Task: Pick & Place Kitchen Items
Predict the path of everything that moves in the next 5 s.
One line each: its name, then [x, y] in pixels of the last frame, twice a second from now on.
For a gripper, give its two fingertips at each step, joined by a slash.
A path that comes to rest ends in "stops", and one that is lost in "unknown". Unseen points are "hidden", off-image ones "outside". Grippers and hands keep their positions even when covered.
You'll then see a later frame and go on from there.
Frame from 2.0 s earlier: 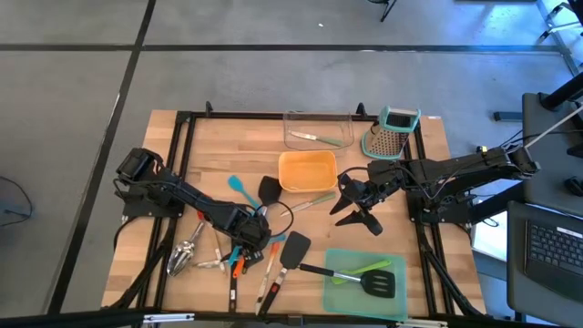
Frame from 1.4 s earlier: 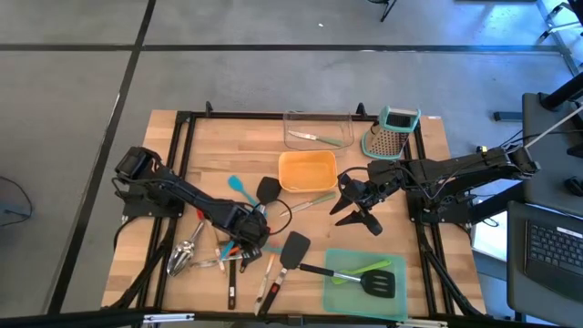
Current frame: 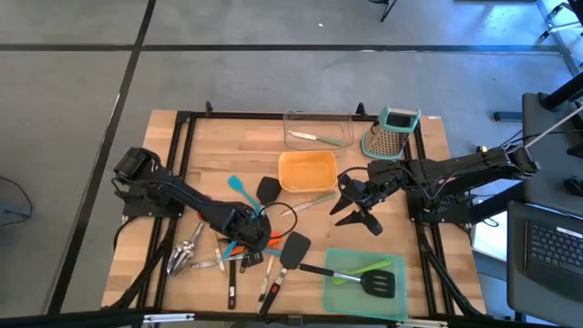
orange silicone spatula: [255, 244] [255, 244] [256, 243] [255, 238] [253, 233] [260, 224] [264, 221] [268, 220] [272, 214] [274, 211] [275, 210]
robot's left gripper: [258, 238]/[260, 248] [259, 237]/[261, 247] [259, 237]/[261, 247] [258, 236]/[260, 244] [261, 236]/[261, 237] [278, 220]/[278, 221] [290, 219]/[290, 220] [296, 233]/[296, 234] [303, 226]/[303, 227] [304, 221]/[304, 222] [304, 227]/[303, 228]
robot's right gripper: [335, 225]/[330, 215] [335, 225]/[330, 215] [335, 225]/[330, 215] [335, 225]/[330, 215] [335, 225]/[330, 215] [335, 224]/[329, 214] [350, 241]/[341, 231] [352, 243]/[345, 230] [316, 232]/[314, 216] [299, 237]/[297, 216] [292, 233]/[291, 221]

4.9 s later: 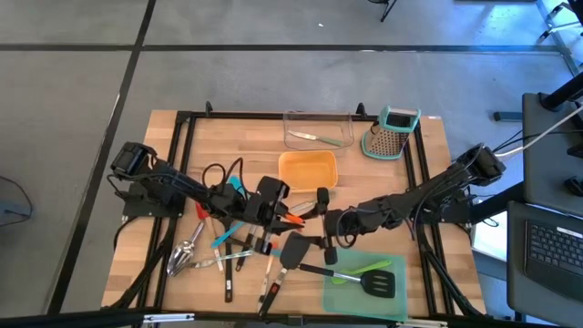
orange silicone spatula: [275, 210] [282, 212] [310, 227] [325, 240] [366, 296] [360, 303] stops
robot's left gripper: [304, 225]/[304, 226] [304, 227]/[304, 228] [303, 223]/[299, 239] [283, 194]/[286, 213] [284, 193]/[286, 212] [285, 196]/[286, 215] stops
robot's right gripper: [293, 237]/[291, 220] [291, 225]/[291, 223] [293, 225]/[293, 223] [331, 250]/[331, 249] [378, 304]/[378, 303] [368, 309]/[368, 307] [366, 311]/[366, 310] [367, 313]/[367, 312] [366, 315]/[366, 314] [365, 317]/[365, 309] [372, 300]/[373, 285]

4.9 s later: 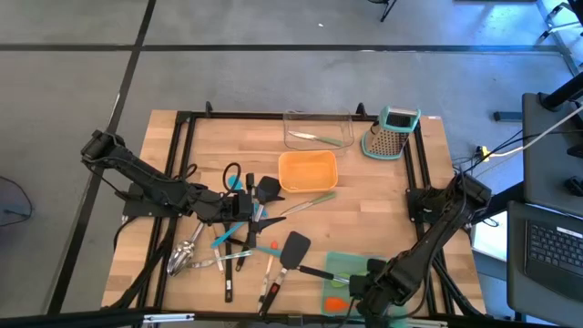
robot's left gripper: [286, 200]/[287, 217] [285, 201]/[286, 218] [280, 203]/[282, 219] [275, 208]/[279, 222] stops
robot's right gripper: [370, 308]/[370, 293] [350, 252]/[354, 238] [333, 223]/[339, 211] [326, 216]/[331, 205] [315, 225]/[317, 214] [329, 227]/[326, 217] [331, 224]/[330, 215] [333, 222]/[332, 213] [335, 203]/[337, 194] [332, 198]/[334, 190] [331, 200]/[332, 192]

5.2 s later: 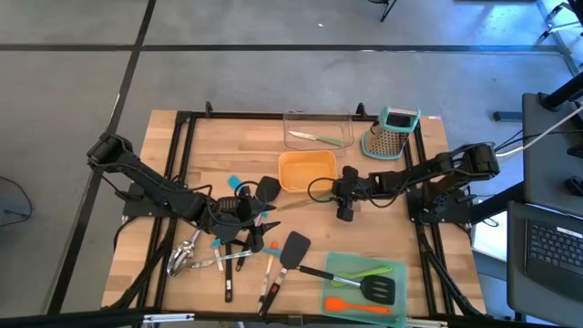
green-handled knife: [306, 202] [305, 202] [306, 204] [308, 209] [309, 210] [309, 211] [310, 213] [309, 215] stops
robot's left gripper: [277, 209]/[280, 223] [277, 209]/[280, 223] [280, 213]/[283, 227] [292, 205]/[294, 217] [291, 203]/[294, 213] [294, 207]/[296, 213] [292, 217]/[292, 217] [292, 216]/[292, 216] [298, 220]/[298, 220] stops
robot's right gripper: [331, 201]/[332, 194] [332, 203]/[332, 202] [331, 213]/[331, 212] [331, 214]/[331, 213] [331, 214]/[331, 213] [330, 214]/[330, 213] [329, 218]/[328, 211] [321, 224]/[320, 216] [317, 224]/[316, 216] [318, 224]/[317, 217] [312, 217]/[312, 216]

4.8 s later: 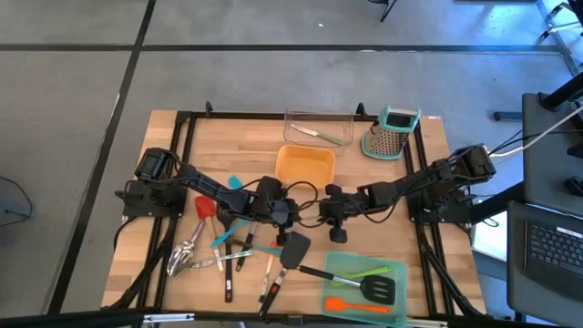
green-handled knife: [306, 219] [302, 214] [310, 176] [325, 120] [323, 127] [322, 131] [322, 132] [320, 137] stops
robot's left gripper: [301, 219]/[301, 219] [299, 206]/[300, 211] [280, 221]/[281, 226] [272, 225]/[274, 230] [271, 224]/[272, 229] [269, 228]/[270, 233] stops
robot's right gripper: [316, 221]/[316, 220] [310, 217]/[310, 216] [314, 171]/[315, 170] [330, 127]/[331, 126] [331, 139]/[332, 138] [332, 138]/[333, 137] [334, 138]/[335, 137] [333, 139]/[336, 136] [320, 122]/[323, 118] [301, 159]/[302, 153] [312, 224]/[311, 217]

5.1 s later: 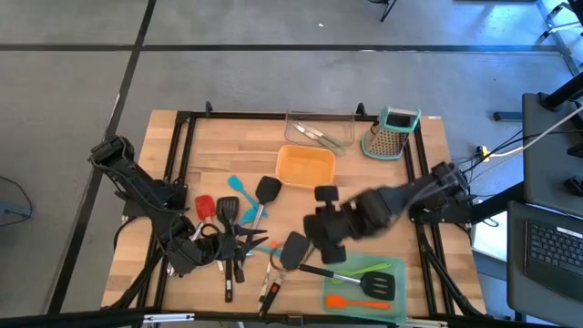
robot's left gripper: [267, 232]/[268, 237] [268, 232]/[269, 237] [273, 220]/[274, 225] [269, 213]/[270, 217] [259, 230]/[260, 231] [218, 243]/[218, 243] [192, 253]/[195, 255] [183, 227]/[194, 238] [188, 235]/[198, 244] [192, 239]/[194, 241] [192, 229]/[195, 232]
robot's right gripper: [314, 229]/[313, 222] [319, 237]/[320, 230] [328, 215]/[329, 209] [327, 205]/[326, 198] [334, 202]/[331, 195] [335, 205]/[332, 198] stops

